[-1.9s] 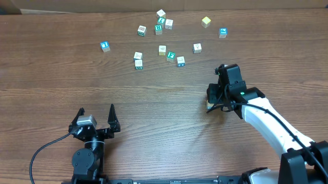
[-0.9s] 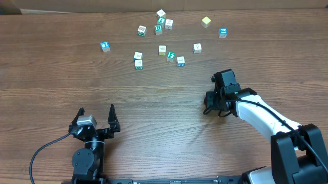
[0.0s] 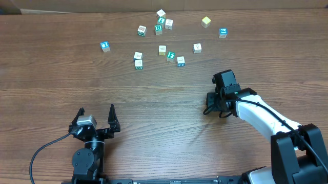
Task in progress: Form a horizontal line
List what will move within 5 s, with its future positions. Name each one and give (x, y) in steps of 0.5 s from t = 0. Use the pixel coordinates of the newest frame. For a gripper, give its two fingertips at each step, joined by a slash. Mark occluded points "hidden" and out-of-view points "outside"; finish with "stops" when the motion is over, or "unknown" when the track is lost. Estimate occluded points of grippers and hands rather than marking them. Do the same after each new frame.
robot's right gripper: (210, 103)/(216, 103) (212, 94)/(217, 94) (212, 89)/(218, 88) (211, 89)/(221, 88) (209, 88)/(223, 86) (198, 54)/(223, 52) (191, 48)/(209, 46) (186, 33)/(205, 31) (177, 51)/(190, 49) (175, 61)/(187, 59) (176, 62)/(186, 61)

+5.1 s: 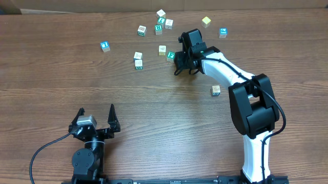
robot's right gripper: (177, 61)/(186, 60) (180, 61)/(184, 60) (185, 69)/(190, 68) (192, 70)/(197, 69) (197, 86)/(201, 86) (199, 90)/(203, 89) (197, 90)/(204, 90) (197, 90)/(204, 90) (201, 89)/(207, 88) (196, 80)/(205, 79) (201, 84)/(202, 83)

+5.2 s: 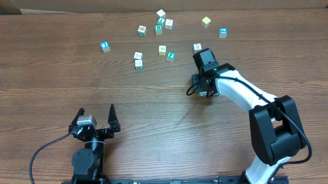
robot's right gripper: (201, 85)/(203, 84) (197, 77)/(197, 77) (197, 87)/(197, 87) (197, 88)/(197, 88) (198, 90)/(198, 90) (200, 90)/(200, 90) (201, 90)/(201, 90) (201, 90)/(201, 90) (201, 90)/(202, 90) (200, 79)/(201, 79) (202, 80)/(203, 80)

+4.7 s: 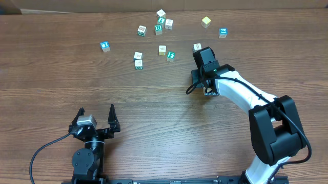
robot's right gripper: (201, 78)/(202, 78) (203, 81)/(204, 81) (204, 84)/(205, 84) (204, 85)/(205, 85) (203, 82)/(203, 82) (198, 89)/(198, 89) (201, 89)/(201, 89) stops

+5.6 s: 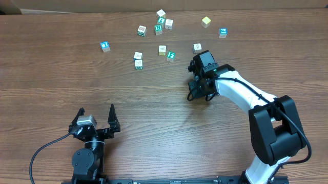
white letter block with green side: (138, 64) (138, 64) (138, 64) hidden hidden hidden hidden (190, 84) (191, 90) stops
robot's right gripper: (194, 92)/(198, 91) (179, 50)/(198, 44) (153, 50)/(172, 44) (132, 64)/(148, 58) (131, 67)/(146, 62) (141, 66)/(145, 65) (162, 64)/(167, 62) (187, 82)/(192, 81) (189, 90)/(195, 89) (189, 91)/(195, 90) (187, 92)/(197, 91)

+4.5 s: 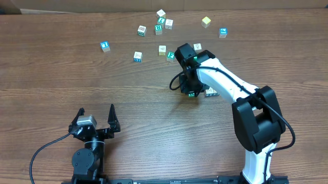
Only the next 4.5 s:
robot's right gripper: (189, 91)/(195, 90) (187, 92)/(197, 91) (185, 84)/(194, 82) (190, 83)/(190, 83) (190, 84)/(190, 84) (176, 81)/(176, 81) (174, 90)/(174, 90) (184, 92)/(184, 92) (190, 93)/(190, 93) (193, 93)/(193, 93)

